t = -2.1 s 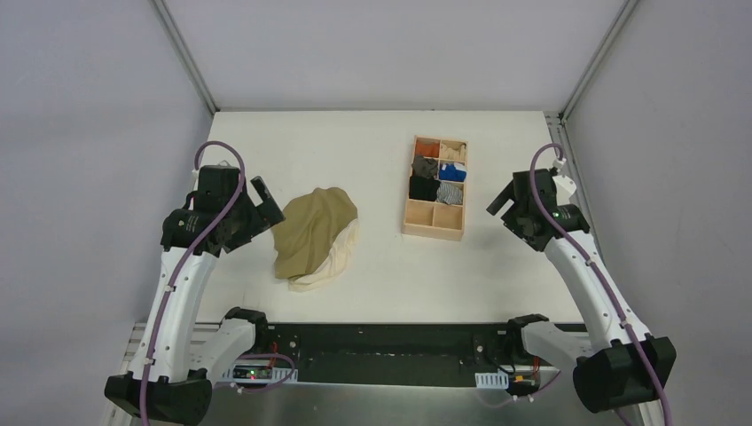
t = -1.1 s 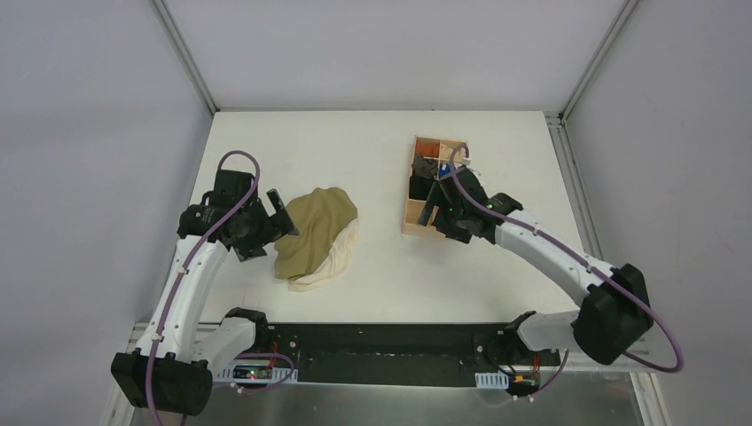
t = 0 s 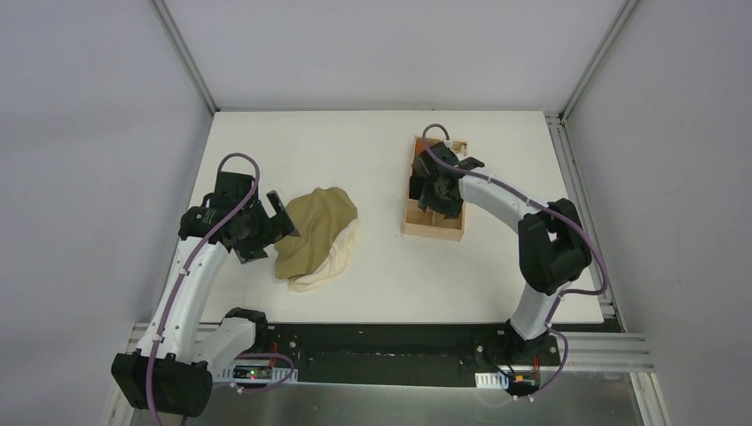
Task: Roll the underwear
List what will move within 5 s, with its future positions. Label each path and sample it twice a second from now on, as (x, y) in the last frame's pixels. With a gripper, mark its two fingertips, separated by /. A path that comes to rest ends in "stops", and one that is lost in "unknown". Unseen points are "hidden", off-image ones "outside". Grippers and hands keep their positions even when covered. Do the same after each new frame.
olive underwear with cream waistband: (316, 237) (316, 237) (316, 237) (325, 235) (339, 233) (340, 233) (340, 233) (337, 223) (335, 216) (343, 245) (347, 259)
robot's left gripper: (265, 253)/(298, 233) (268, 258)/(298, 238) (274, 277)/(297, 259) (309, 261)/(310, 261) (309, 248)/(339, 233) (286, 258)/(308, 243) (290, 255)/(308, 245) (295, 238)/(297, 237) (280, 177)/(282, 176) (271, 273)/(301, 255) (307, 276)/(320, 269)
robot's right gripper: (428, 210)/(446, 215) (442, 202)/(468, 212) (395, 221)/(422, 229) (405, 230)/(431, 242) (406, 235)/(433, 247) (376, 262)/(397, 273) (363, 267)/(379, 280) (370, 272)/(370, 272) (396, 185)/(396, 185) (394, 291)/(413, 296) (398, 272)/(414, 280)

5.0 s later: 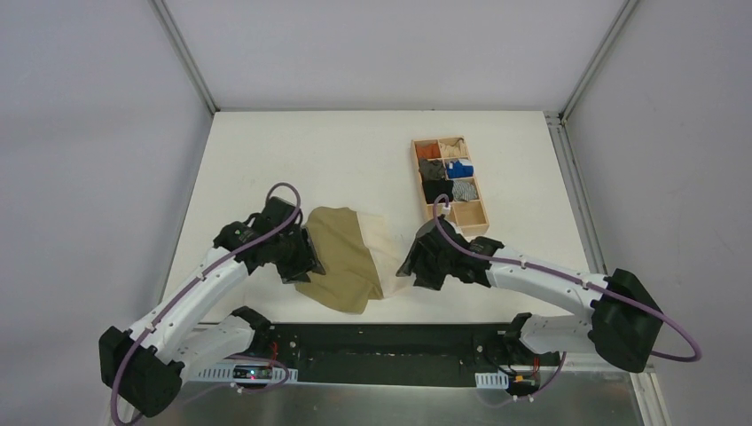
olive underwear with cream waistband: (347, 259) (347, 259) (347, 259) (343, 253) (334, 240) (325, 237) (323, 242) (333, 241) (331, 238) stops
robot's left gripper: (308, 277)/(323, 271) (336, 291)/(358, 291) (353, 300)/(373, 305) (360, 296)/(361, 297) (341, 222)/(343, 223) (314, 226)/(316, 226) (278, 177)/(280, 177) (357, 198)/(387, 206) (274, 229)/(293, 220) (268, 251)/(286, 238) (268, 252)/(286, 239)
robot's right gripper: (398, 274)/(414, 282) (399, 285)/(410, 297) (396, 280)/(404, 291) (401, 287)/(401, 288) (393, 212)/(393, 212) (365, 239)/(365, 239) (306, 242)/(306, 242) (392, 279)/(402, 291) (390, 271)/(401, 279) (365, 278)/(373, 282) (354, 275)/(361, 278)

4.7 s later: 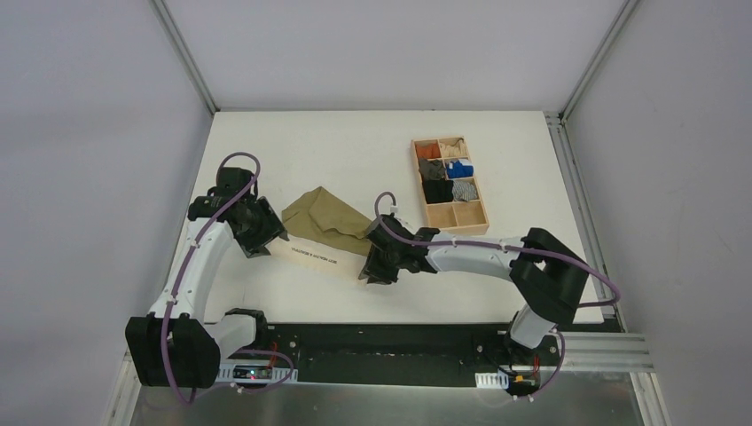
olive underwear with cream waistband: (328, 237) (328, 237) (328, 237) (328, 237) (328, 237) (328, 237) (335, 244) (344, 249) (353, 254) (361, 258) (361, 258)
robot's left gripper: (268, 251)/(286, 238) (268, 254)/(286, 241) (268, 256)/(285, 243) (267, 256)/(285, 243) (267, 256)/(285, 243) (267, 256)/(286, 243) (271, 271)/(288, 258) (275, 270)/(293, 256) (281, 275)/(297, 261) (299, 286)/(310, 277) (307, 289)/(316, 281)
robot's right gripper: (360, 277)/(367, 280) (358, 279)/(366, 282) (358, 279)/(366, 282) (361, 277)/(366, 279) (360, 276)/(365, 278) (365, 277)/(365, 277) (383, 278)/(383, 278) (386, 266)/(386, 266) (417, 278)/(417, 278) stops

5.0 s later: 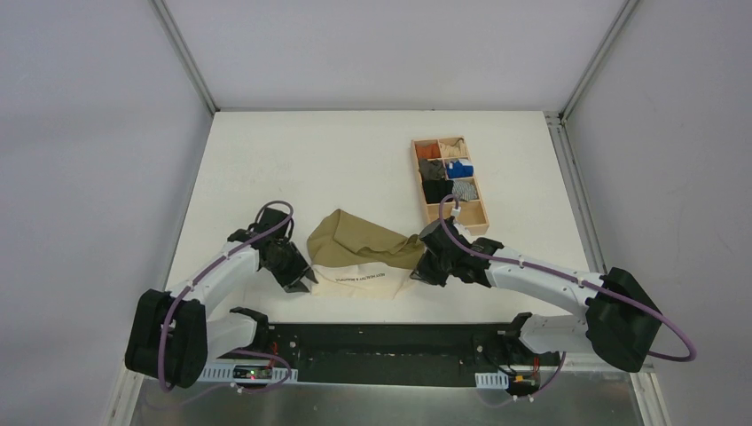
olive underwear with cream waistband: (361, 258) (362, 254) (328, 166) (353, 216) (354, 217) (354, 217) (353, 214) (367, 225) (371, 235) (371, 235) (366, 199)
robot's left gripper: (308, 288)/(316, 281) (316, 273)/(317, 272) (282, 136)/(283, 135) (284, 260)/(310, 241) (281, 254)/(293, 247) (287, 252)/(299, 244) (283, 247)/(298, 238) (278, 251)/(296, 240) (304, 264)/(318, 260) (322, 280)/(330, 277) (323, 201)/(324, 200)
robot's right gripper: (412, 275)/(412, 275) (415, 270)/(415, 270) (396, 161)/(396, 161) (406, 268)/(418, 272) (405, 252)/(415, 258) (392, 257)/(403, 263) (388, 248)/(388, 248) (418, 268)/(418, 268) (419, 268)/(419, 268) (419, 269)/(419, 269) (404, 202)/(404, 202)

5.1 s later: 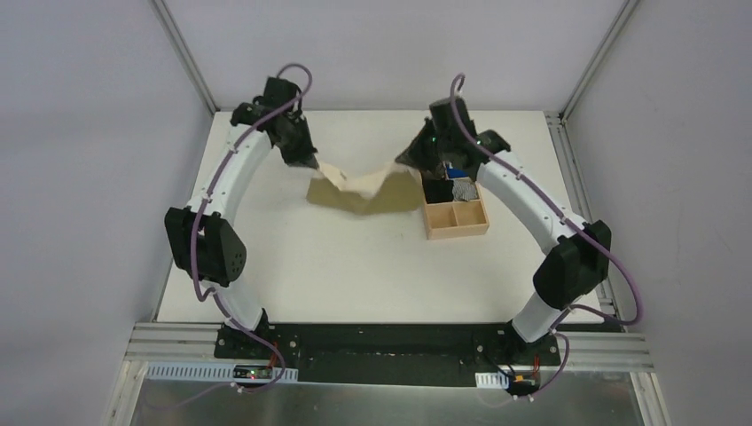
olive underwear with cream waistband: (364, 189) (350, 222) (343, 237) (343, 237) (343, 237) (343, 237) (343, 237) (359, 235) stops
robot's left gripper: (316, 167)/(317, 167) (283, 248)/(311, 241) (280, 255)/(298, 248) (278, 254)/(296, 246) (264, 261)/(283, 252) (262, 259)/(279, 249) (266, 264)/(283, 254) (291, 278)/(310, 269) (303, 285)/(315, 280) (314, 277)/(315, 277) (315, 267)/(316, 267)
robot's right gripper: (398, 161)/(398, 161) (394, 255)/(408, 263) (419, 245)/(428, 250) (417, 223)/(422, 225) (408, 236)/(423, 241) (378, 286)/(391, 292) (381, 284)/(381, 284) (411, 263)/(411, 263) stops

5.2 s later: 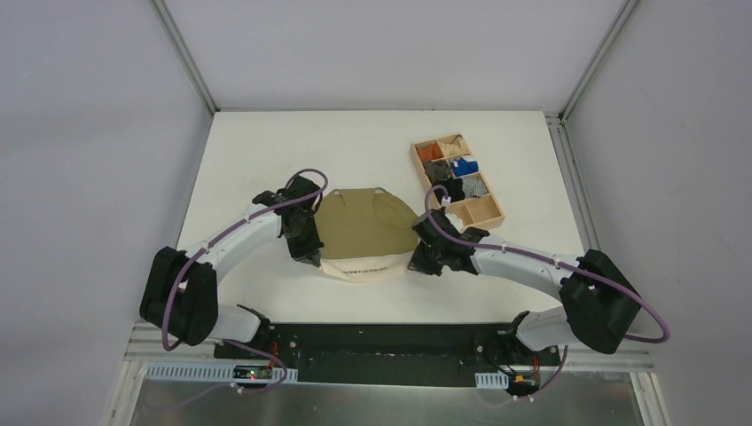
olive underwear with cream waistband: (364, 234) (357, 207) (346, 183) (356, 212) (369, 238) (367, 228) (355, 164) (364, 193) (377, 237) stops
robot's left gripper: (318, 263)/(319, 262) (333, 228)/(334, 227) (291, 152)/(292, 152) (295, 241)/(315, 236) (307, 289)/(325, 282) (325, 274)/(326, 273) (302, 125)/(303, 124) (296, 258)/(320, 251) (304, 251)/(316, 246) (310, 260)/(322, 255) (313, 260)/(314, 260)
robot's right gripper: (410, 266)/(410, 266) (411, 265)/(411, 265) (391, 189)/(391, 189) (420, 275)/(420, 275) (415, 269)/(415, 269) (414, 267)/(414, 267) (404, 138)/(404, 138) (417, 265)/(432, 272) (428, 246)/(433, 248) (425, 257)/(425, 257) (415, 266)/(415, 266)

